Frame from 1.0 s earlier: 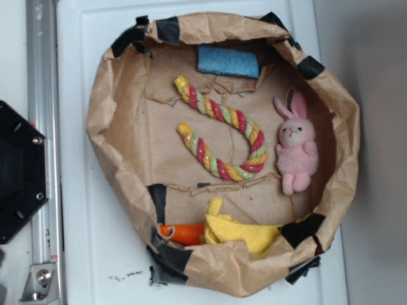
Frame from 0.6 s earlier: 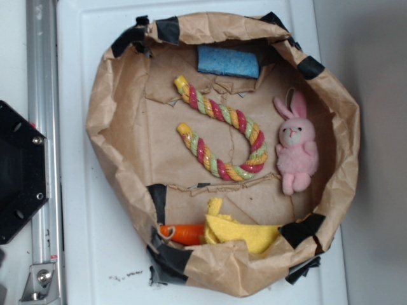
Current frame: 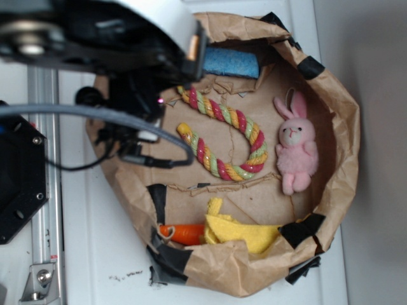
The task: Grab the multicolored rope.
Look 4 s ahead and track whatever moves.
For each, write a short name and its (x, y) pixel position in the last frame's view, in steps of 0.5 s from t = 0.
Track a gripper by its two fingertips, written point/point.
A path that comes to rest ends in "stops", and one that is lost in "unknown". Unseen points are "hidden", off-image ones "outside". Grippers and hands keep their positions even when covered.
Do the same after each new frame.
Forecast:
multicolored twisted rope: (223, 132) (223, 132) (223, 132) hidden hidden hidden (220, 135) (211, 151) (201, 166)
blue sponge: (228, 62) (228, 62) (228, 62) (228, 62) hidden hidden hidden hidden (218, 60)
yellow cloth: (240, 231) (240, 231) (240, 231) (237, 231) (237, 230) (237, 230) (237, 229) (234, 230) (231, 231)
black robot gripper: (164, 52)/(148, 92) (222, 98)/(204, 137) (234, 107)/(215, 146) (252, 119)/(234, 155) (250, 117)/(235, 146) (248, 115)/(237, 137) (247, 113)/(238, 128) (238, 132)/(229, 147) (229, 151)/(220, 166)

